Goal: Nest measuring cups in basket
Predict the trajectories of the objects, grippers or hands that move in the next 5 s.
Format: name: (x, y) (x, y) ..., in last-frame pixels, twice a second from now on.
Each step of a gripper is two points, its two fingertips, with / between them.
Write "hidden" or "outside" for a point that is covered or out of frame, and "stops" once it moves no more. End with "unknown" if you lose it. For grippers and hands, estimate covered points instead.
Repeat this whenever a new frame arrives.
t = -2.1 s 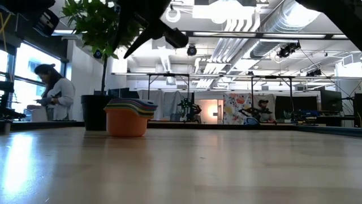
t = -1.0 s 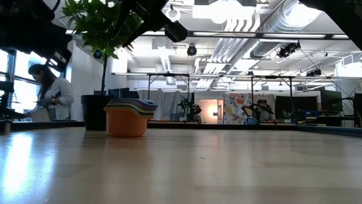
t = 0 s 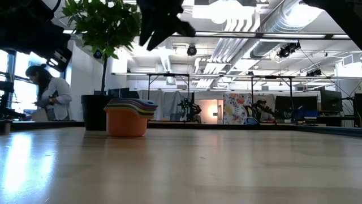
robot's right gripper: (141, 47)/(147, 51) (148, 41)/(154, 44) (146, 50)/(154, 55) (133, 69)/(154, 80) (121, 86)/(151, 99) (119, 107)/(152, 118) (128, 116)/(153, 122) (135, 118)/(148, 122) (135, 118)/(147, 122) (123, 100)/(134, 107) (128, 102)/(139, 107)

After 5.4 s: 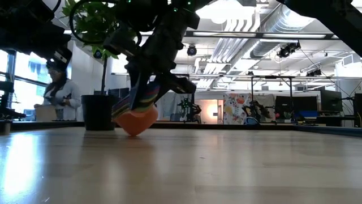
stack of colorful measuring cups: (137, 111) (140, 111) (137, 107) (131, 89) (139, 56) (159, 49) (208, 37) (273, 22) (330, 7) hidden hidden
robot's right gripper: (133, 110)/(142, 114) (136, 111)/(140, 113) (131, 108)/(134, 110) (123, 83)/(125, 85) (127, 50)/(130, 52) (144, 46)/(147, 48) (203, 33)/(205, 35) (296, 4)/(296, 8) outside outside outside

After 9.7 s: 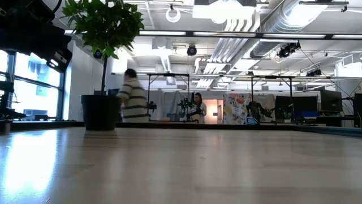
robot's right gripper: outside outside outside outside outside outside outside outside (275, 11)/(275, 11) (286, 35)/(286, 35) (280, 61)/(280, 61)

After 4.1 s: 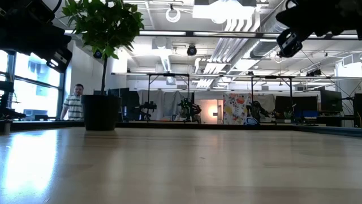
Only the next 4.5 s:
robot's right gripper: (277, 17)/(277, 17) (289, 38)/(289, 38) (279, 69)/(279, 69) (286, 90)/(286, 90) stops

